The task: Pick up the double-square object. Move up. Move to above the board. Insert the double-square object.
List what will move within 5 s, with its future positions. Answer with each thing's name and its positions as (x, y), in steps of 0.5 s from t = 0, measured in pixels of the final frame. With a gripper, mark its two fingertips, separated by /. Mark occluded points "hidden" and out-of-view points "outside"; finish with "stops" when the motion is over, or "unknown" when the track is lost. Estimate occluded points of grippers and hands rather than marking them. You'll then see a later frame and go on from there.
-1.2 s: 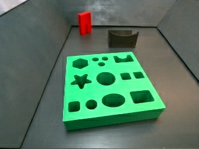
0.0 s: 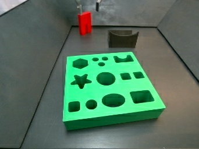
red double-square peg: (85, 23) (86, 23) (88, 22) (88, 22) (88, 21) (89, 12) (89, 2) hidden hidden hidden hidden
gripper: (97, 12)/(83, 15) (93, 13)/(79, 16) (91, 19)/(85, 21) (91, 19)/(85, 21) (91, 18)/(86, 20) (91, 8)/(85, 10) outside outside outside outside outside

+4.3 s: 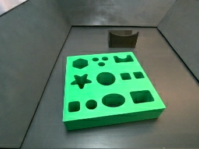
red double-square peg: hidden hidden hidden hidden hidden hidden (116, 2) (128, 19) (141, 36) (146, 51) (136, 58)
gripper: outside outside outside outside outside outside outside (138, 13)/(122, 14) (150, 32)/(134, 33) (153, 48)/(139, 51) (142, 55)/(129, 58)

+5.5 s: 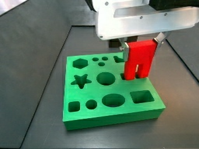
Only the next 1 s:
red double-square peg: (140, 59) (135, 67) (131, 75)
green shape board: (109, 88) (106, 90) (104, 91)
gripper: (146, 56)/(132, 58) (136, 64)/(123, 65) (136, 74)/(124, 76)

